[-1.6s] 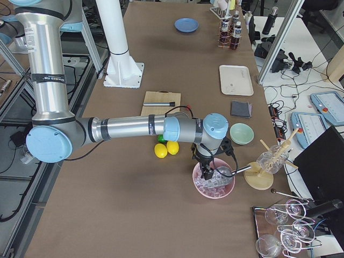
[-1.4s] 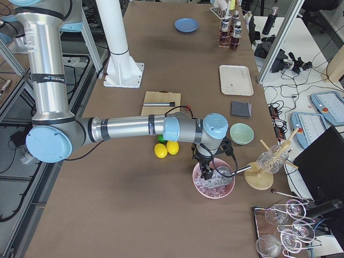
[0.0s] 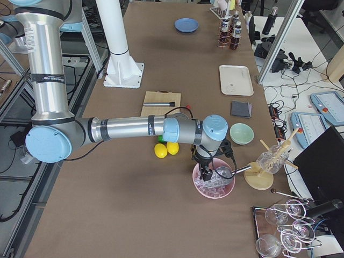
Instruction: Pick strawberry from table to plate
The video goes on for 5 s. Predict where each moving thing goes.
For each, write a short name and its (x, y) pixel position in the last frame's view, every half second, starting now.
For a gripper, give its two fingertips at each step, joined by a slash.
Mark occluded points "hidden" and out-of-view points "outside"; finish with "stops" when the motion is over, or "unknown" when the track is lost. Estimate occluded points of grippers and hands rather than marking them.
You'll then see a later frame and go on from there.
robot's left gripper: outside/(190, 2) outside/(186, 3) outside/(186, 4) outside/(187, 3) (190, 1)/(189, 5) (190, 10)/(189, 14) (188, 16)/(187, 19) (187, 18)/(187, 21) (187, 19)/(186, 21) (187, 20)/(187, 20) (189, 20)/(189, 20)
robot's right gripper: (194, 160)/(202, 178) (194, 160)/(201, 177) (193, 160)/(201, 177) (193, 160)/(201, 178) (194, 159)/(201, 176) (196, 150)/(202, 167) (196, 142)/(202, 158) (196, 139)/(202, 154) (195, 138)/(202, 153) (195, 137)/(202, 153) (199, 129)/(206, 143)

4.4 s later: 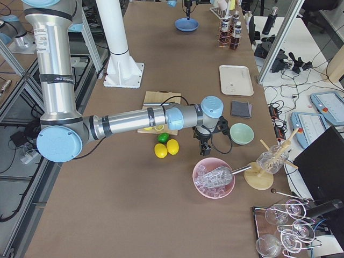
red strawberry: hidden hidden (188, 108) (188, 108) (188, 108) (188, 108) (188, 108) (188, 108) (188, 106) (188, 100) (189, 88)
blue plate: (187, 24) (188, 29) (190, 33) (186, 47) (181, 65) (178, 75) stops
robot's left gripper: (187, 20)/(186, 20) (189, 20)/(188, 20) (190, 25)/(190, 26) (187, 44)/(187, 45) (179, 61)/(179, 61) (176, 68)/(176, 68) (176, 69)/(176, 69) (177, 67)/(178, 69) (177, 66)/(179, 69) (181, 64)/(182, 66) (191, 50)/(192, 53)
robot's right gripper: (195, 138)/(202, 153) (198, 131)/(205, 146) (198, 111)/(203, 125) (196, 100)/(201, 113) (194, 94)/(197, 105) (190, 97)/(194, 107) (188, 100)/(191, 111) (187, 102)/(190, 112) (187, 106)/(189, 111) (190, 98)/(191, 101) (188, 82)/(189, 85)

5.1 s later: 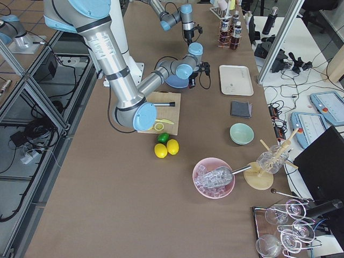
red strawberry: (190, 85) (181, 80) stops
robot's left gripper: (193, 47)/(193, 50) (197, 35)/(196, 38) (197, 32)/(196, 35) (197, 32)/(196, 35) (197, 31)/(196, 35) (198, 19)/(197, 23) (197, 3)/(196, 7) outside/(193, 2) stops
robot's right gripper: (186, 79)/(187, 83) (182, 78)/(182, 81) (179, 78)/(179, 82) (179, 76)/(179, 81) (187, 70)/(188, 80) (201, 92)/(204, 105) (201, 131)/(207, 146) (197, 163)/(203, 181) (194, 171)/(200, 191) stops

